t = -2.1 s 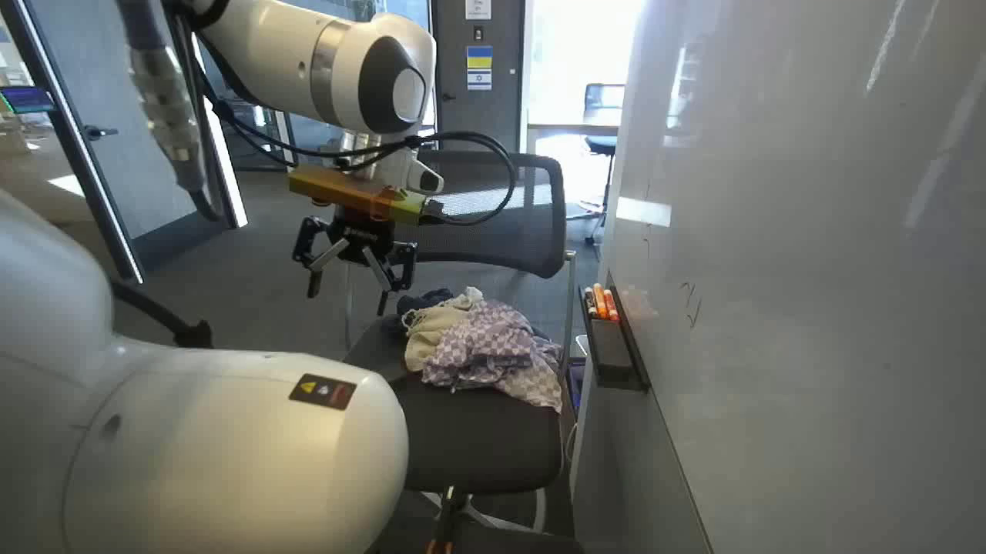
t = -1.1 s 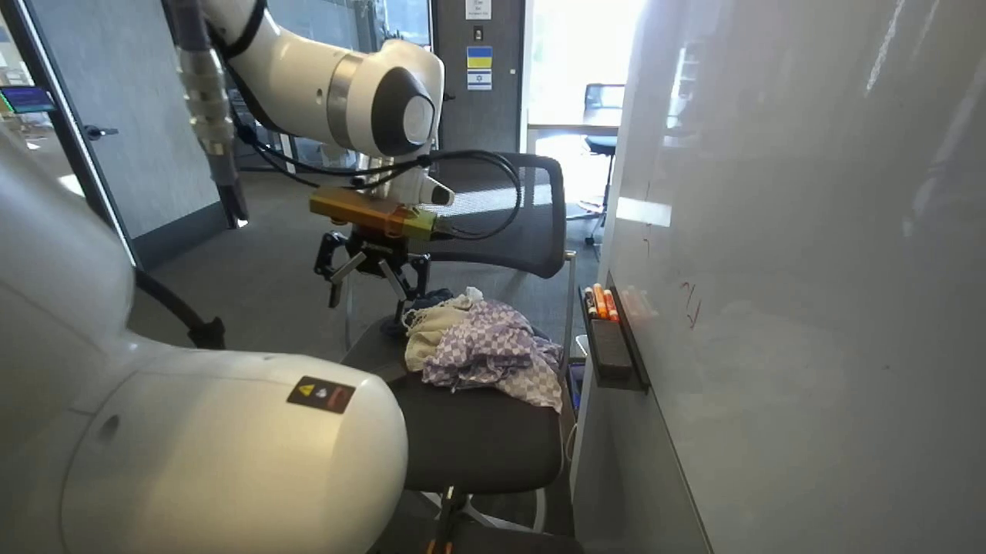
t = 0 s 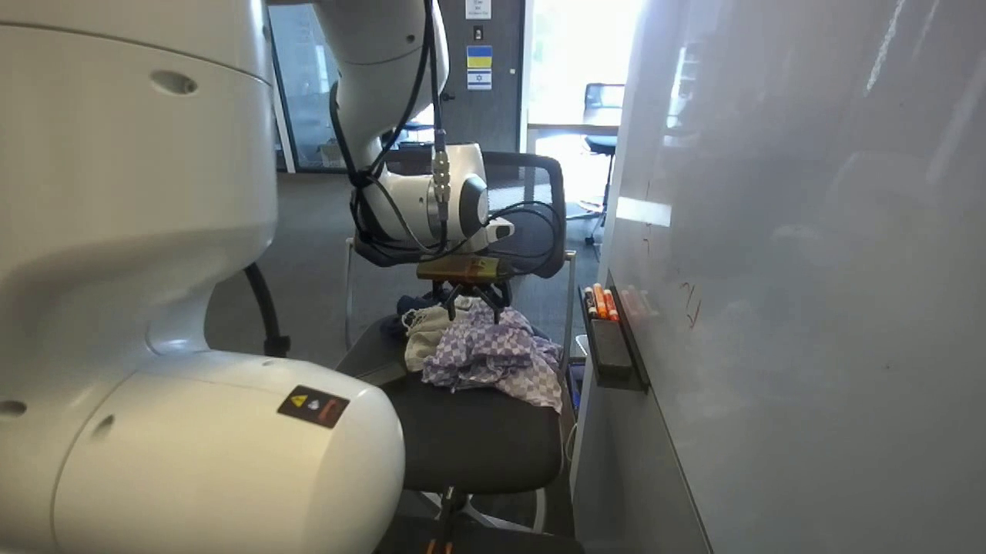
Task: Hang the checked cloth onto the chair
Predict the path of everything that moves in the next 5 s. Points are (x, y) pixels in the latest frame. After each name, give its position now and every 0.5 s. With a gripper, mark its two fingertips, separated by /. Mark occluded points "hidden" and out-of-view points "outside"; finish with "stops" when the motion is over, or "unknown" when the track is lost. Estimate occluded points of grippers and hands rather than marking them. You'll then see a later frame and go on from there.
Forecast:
purple checked cloth: (493, 352) (493, 352) (494, 354) (495, 356) (492, 352) (473, 337) (440, 312) (422, 265) (406, 213) (396, 187) (410, 259)
gripper: (494, 322)/(453, 319) (518, 338)/(479, 336) (521, 348)/(485, 346) (510, 351)/(495, 350) (497, 334)/(494, 333) (465, 286)/(462, 286) (414, 238)/(410, 238) (363, 176)/(360, 178) (360, 112)/(357, 114) (395, 89)/(393, 91) (430, 91)/(417, 103)

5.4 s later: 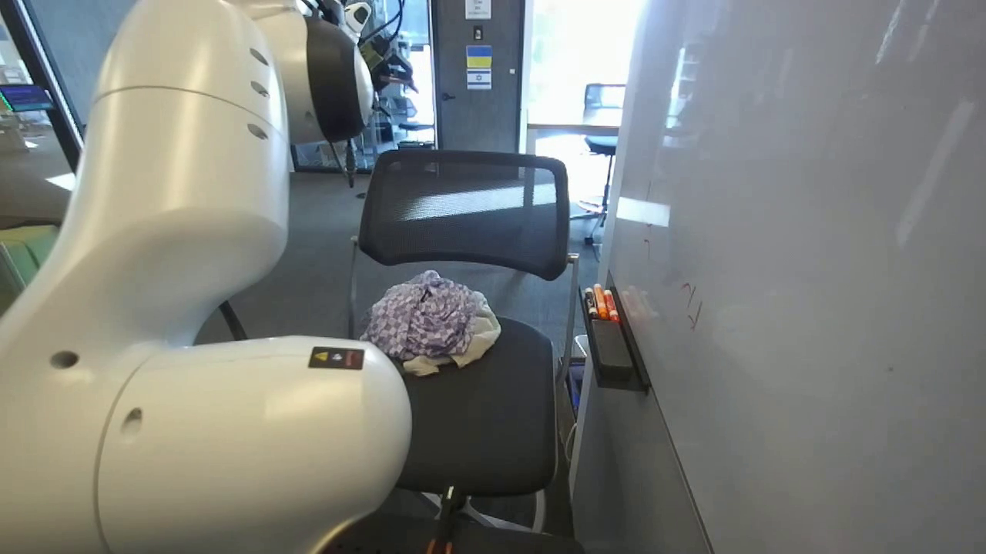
gripper: (418, 92)/(393, 113) (421, 123)/(391, 140) (403, 191)/(369, 197) (376, 190)/(341, 195) (391, 202)/(357, 206) (385, 211)/(350, 216) (382, 213)/(348, 223) (375, 212)/(348, 220) (375, 223)/(365, 226) (363, 228)/(353, 229) (341, 238)/(331, 239)

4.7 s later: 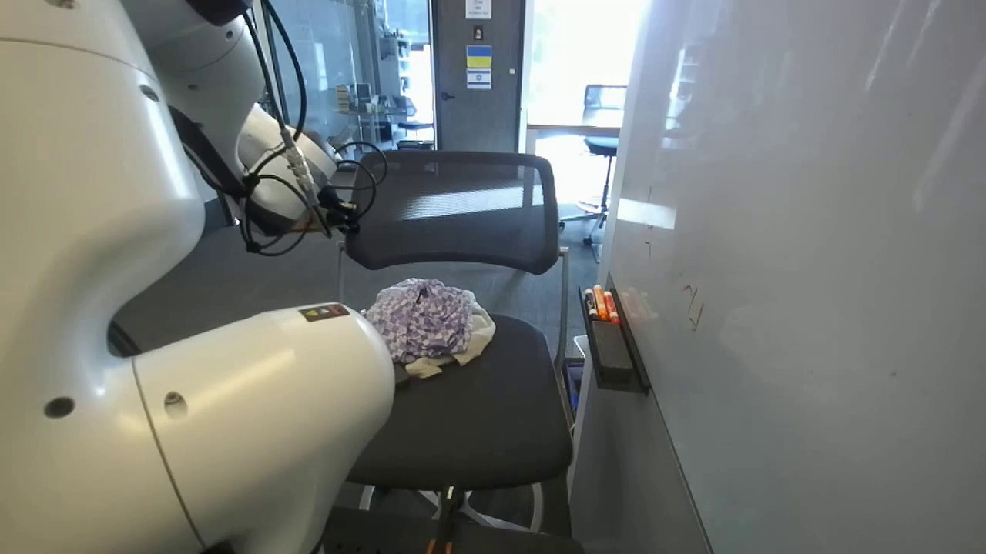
gripper: (355, 231)/(346, 232) (337, 241)/(327, 242) (333, 245)/(322, 245) (338, 244)/(327, 245) (345, 252)/(326, 251) (398, 283)/(358, 281) (449, 304)/(404, 299) (449, 325)/(406, 321) (434, 315)/(394, 315) (457, 336)/(418, 341) (444, 341)/(425, 343)

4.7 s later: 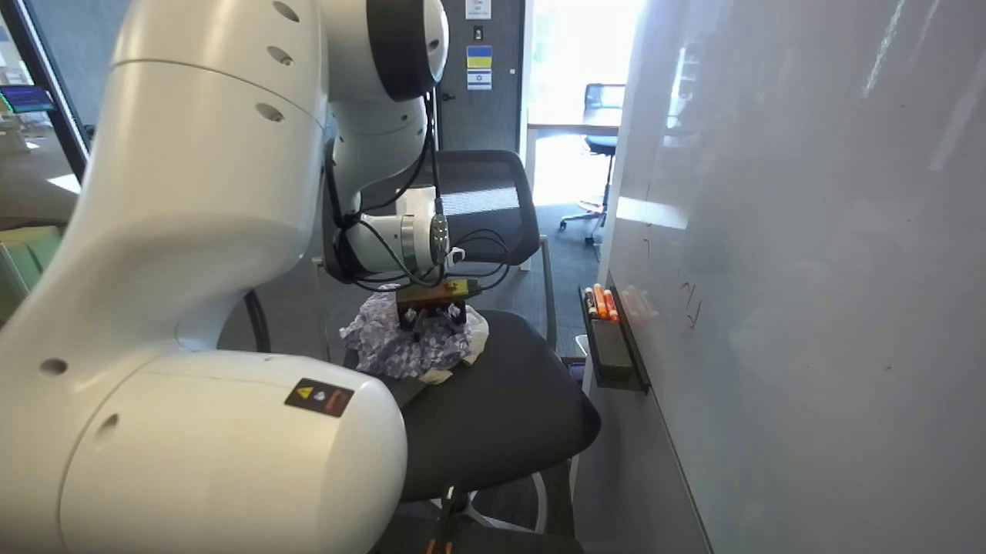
purple checked cloth: (405, 334) (405, 332) (405, 320) (407, 274) (374, 226) (352, 191) (361, 176) (367, 183) (374, 194) stops
gripper: (453, 339)/(419, 344) (440, 341)/(428, 342) (432, 311)/(428, 312) (427, 250)/(421, 251) (366, 183)/(361, 185) (341, 127)/(337, 130) (359, 108)/(355, 111) (366, 108)/(361, 113) (370, 98)/(352, 116) (376, 111)/(351, 137) (368, 138)/(340, 162)

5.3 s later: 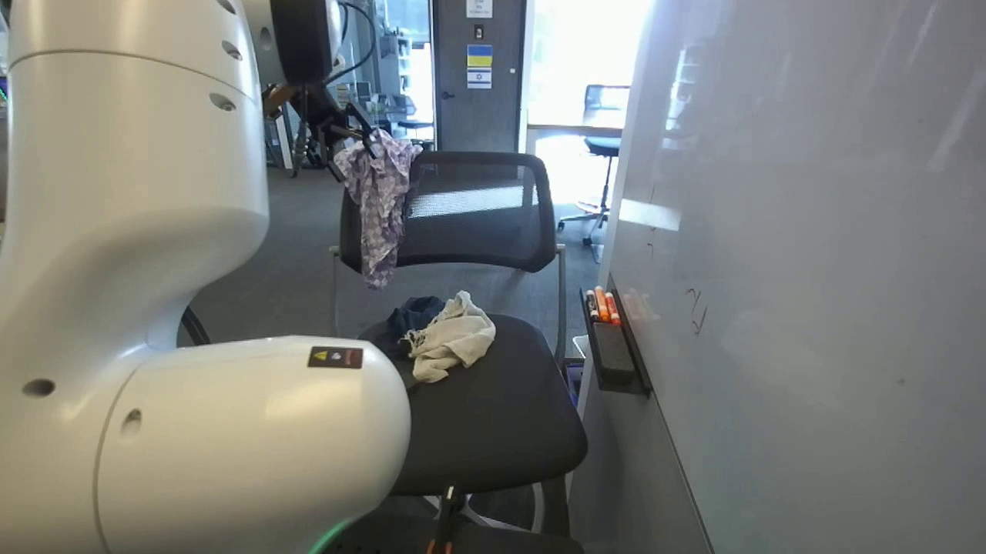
cream cloth: (450, 337) (450, 337) (450, 337) (450, 337) (450, 337) (451, 342) (451, 345) (451, 345) (445, 343) (431, 308) (411, 253)
gripper: (378, 158)/(346, 180) (432, 205)/(391, 215) (464, 284)/(421, 289) (452, 333)/(409, 338) (452, 330)/(412, 336) (467, 337)/(429, 342) (469, 343)/(434, 349) (461, 346)/(444, 349) (454, 348)/(447, 348) (431, 323)/(424, 324) (415, 240)/(408, 243)

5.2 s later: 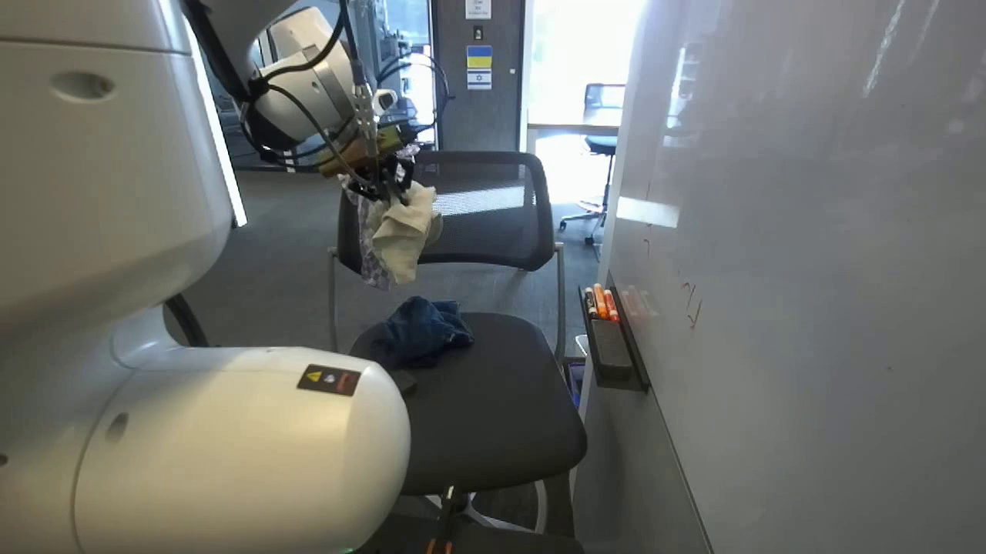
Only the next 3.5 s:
cream cloth: (404, 231) (399, 185) (394, 138) (392, 135) (396, 143) (440, 284) (457, 329) (458, 329)
gripper: (406, 208)/(399, 211) (390, 138)/(384, 142) (389, 111)/(384, 115) (386, 102)/(382, 107) (391, 106)/(386, 113) (391, 107)/(372, 128) (380, 138)/(352, 162) (361, 162)/(327, 181)

